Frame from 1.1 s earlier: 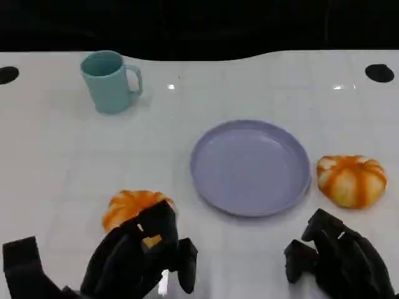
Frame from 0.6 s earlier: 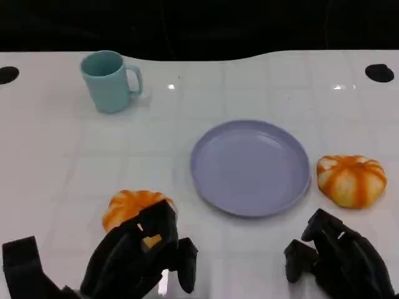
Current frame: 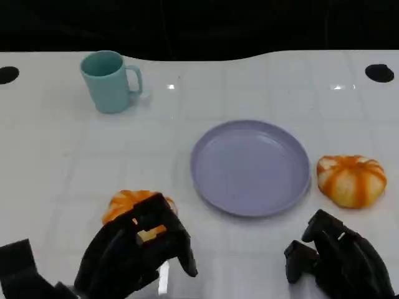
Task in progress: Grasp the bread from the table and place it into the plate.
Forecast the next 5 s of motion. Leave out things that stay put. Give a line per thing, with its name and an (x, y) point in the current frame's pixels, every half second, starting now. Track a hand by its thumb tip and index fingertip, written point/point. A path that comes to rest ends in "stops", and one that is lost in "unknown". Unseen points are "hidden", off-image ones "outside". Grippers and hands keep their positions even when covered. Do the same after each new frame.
orange striped bread bun: (140, 221) (140, 221) (140, 221) (142, 217) (152, 190) (165, 158) (225, 135) (248, 151) (260, 175) stops
left robot hand: (193, 274)/(186, 244) (162, 262)/(184, 187) (136, 268)/(168, 193) (132, 253)/(161, 195) (151, 220)/(165, 170) (173, 183)/(172, 139) (226, 163)/(231, 118) (236, 168)/(254, 119) (233, 178)/(265, 125) (242, 186)/(257, 129) (206, 256)/(199, 216)

